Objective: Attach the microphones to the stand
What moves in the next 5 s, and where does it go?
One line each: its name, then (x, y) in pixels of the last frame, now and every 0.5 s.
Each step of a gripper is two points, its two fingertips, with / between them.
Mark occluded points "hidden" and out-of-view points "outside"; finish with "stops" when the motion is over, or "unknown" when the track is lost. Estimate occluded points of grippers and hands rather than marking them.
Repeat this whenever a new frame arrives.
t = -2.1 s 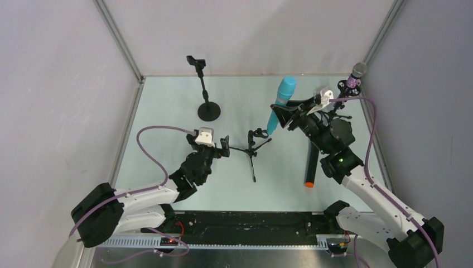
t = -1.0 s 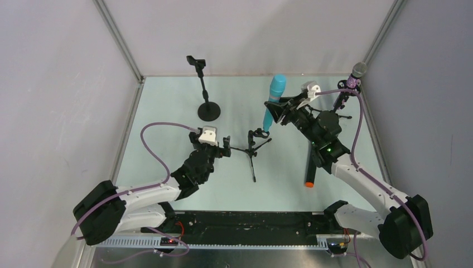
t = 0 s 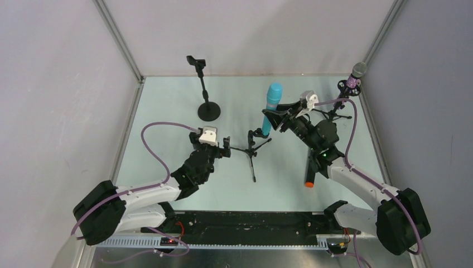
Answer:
robot's left gripper: (207, 132)/(228, 136) (207, 132)/(228, 136) (206, 132)/(228, 136) (206, 132)/(228, 136) (206, 132)/(228, 136) (206, 132)/(228, 136) (206, 132)/(228, 136) (206, 132)/(227, 135) (205, 131)/(227, 135) (206, 132)/(227, 136) (216, 121)/(235, 128)
robot's right gripper: (264, 109)/(269, 105) (265, 113)/(271, 108) (266, 115)/(272, 110) (266, 117)/(272, 111) (265, 116)/(271, 111) (265, 117)/(271, 112) (263, 116)/(269, 111) (253, 137)/(264, 128) (255, 141)/(269, 128) (270, 147)/(286, 136) (273, 152)/(290, 143)

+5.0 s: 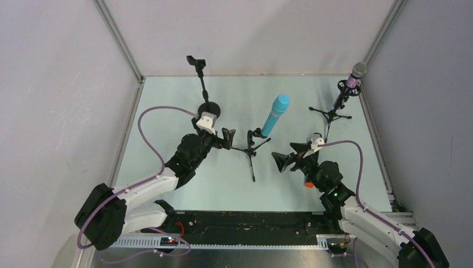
robot's left gripper: (214, 122)/(234, 129) (239, 114)/(251, 128) (246, 121)/(253, 142) (250, 127)/(255, 145) (255, 126)/(258, 139) (257, 130)/(258, 137) (256, 130)/(258, 136) (254, 130)/(256, 137) (259, 136)/(261, 144) (260, 138)/(262, 146) (256, 137)/(259, 145)
robot's right gripper: (273, 152)/(290, 143) (273, 151)/(291, 143) (274, 151)/(291, 143) (273, 152)/(290, 143) (274, 152)/(290, 144) (274, 152)/(290, 144) (270, 156)/(285, 146) (257, 164)/(270, 150) (249, 163)/(260, 148) (248, 160)/(253, 154) (246, 159)/(249, 155)

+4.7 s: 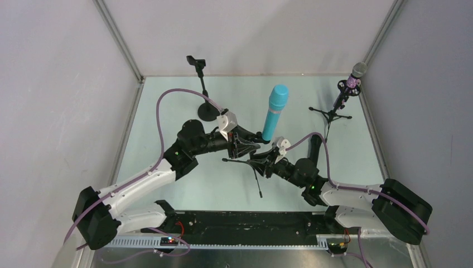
blue microphone: (275, 111) (271, 109) (266, 105) (261, 99) (257, 94) (266, 106) (263, 107) (256, 99) (259, 99) (262, 99) (260, 91)
black tripod microphone stand: (254, 158) (251, 158) (249, 158) (247, 157) (245, 156) (246, 158) (245, 159) (242, 157) (240, 156) (239, 154) (237, 150)
robot's left gripper: (258, 137)/(260, 145) (254, 136)/(257, 144) (252, 138)/(255, 146) (248, 137)/(251, 145) (244, 127)/(250, 133) (251, 136)/(255, 145) (244, 134)/(249, 143) (239, 129)/(245, 138) (242, 125)/(247, 134) (242, 127)/(247, 136) (240, 121)/(246, 127)
robot's right gripper: (248, 159)/(251, 155) (245, 159)/(248, 155) (242, 161)/(245, 157) (240, 161)/(242, 157) (243, 158)/(247, 155) (242, 159)/(246, 156) (242, 162)/(245, 158) (241, 162)/(244, 158) (242, 163)/(256, 150) (249, 164)/(265, 150) (259, 162)/(277, 151)

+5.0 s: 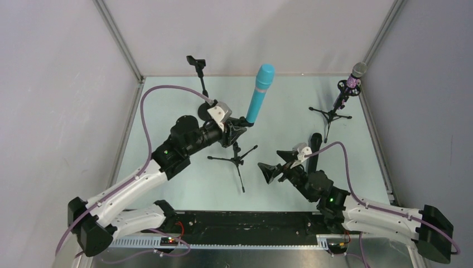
blue microphone: (260, 92) (257, 79) (259, 65) (273, 55) (287, 44) (293, 41) stops
black tripod microphone stand: (236, 150) (237, 142) (242, 130) (253, 118) (263, 107) (267, 102) stops
robot's left gripper: (240, 121)/(246, 127) (233, 108)/(240, 113) (244, 94)/(251, 99) (260, 81)/(266, 85) (270, 69)/(276, 73) (273, 68)/(279, 73) (271, 64)/(281, 73) (267, 67)/(281, 80) (247, 56)/(266, 68) (199, 58)/(222, 62) (179, 73)/(202, 68)

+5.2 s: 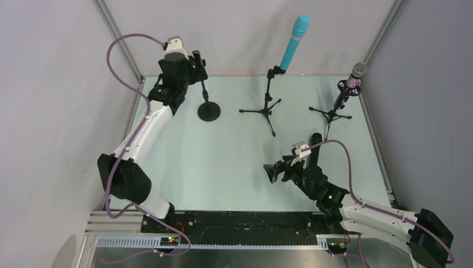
black round-base microphone stand: (205, 93) (205, 93) (205, 92) (209, 96) (214, 101) (220, 108) (237, 129) (253, 149) (258, 153) stops
robot's left gripper: (181, 73)/(203, 67) (189, 67)/(209, 61) (194, 65)/(213, 59) (199, 64)/(207, 63) (204, 68)/(213, 69) (216, 81)/(224, 84) (240, 113)/(244, 122) (251, 131)/(251, 141) (257, 133)/(257, 142) (266, 123)/(267, 148) (264, 110)/(276, 133)

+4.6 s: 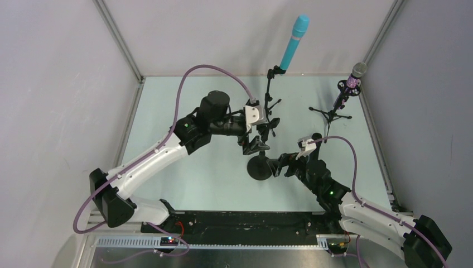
black round-base microphone stand: (261, 153) (261, 153) (262, 153) (261, 152) (255, 148) stops
robot's left gripper: (267, 122)/(270, 147) (260, 105)/(275, 126) (262, 108)/(280, 125) (265, 121)/(274, 130) (265, 124)/(269, 132) (261, 125)/(262, 133) (260, 118)/(263, 136) (257, 107)/(263, 131) (226, 92)/(244, 110) (208, 114)/(229, 121) (211, 123)/(232, 127)

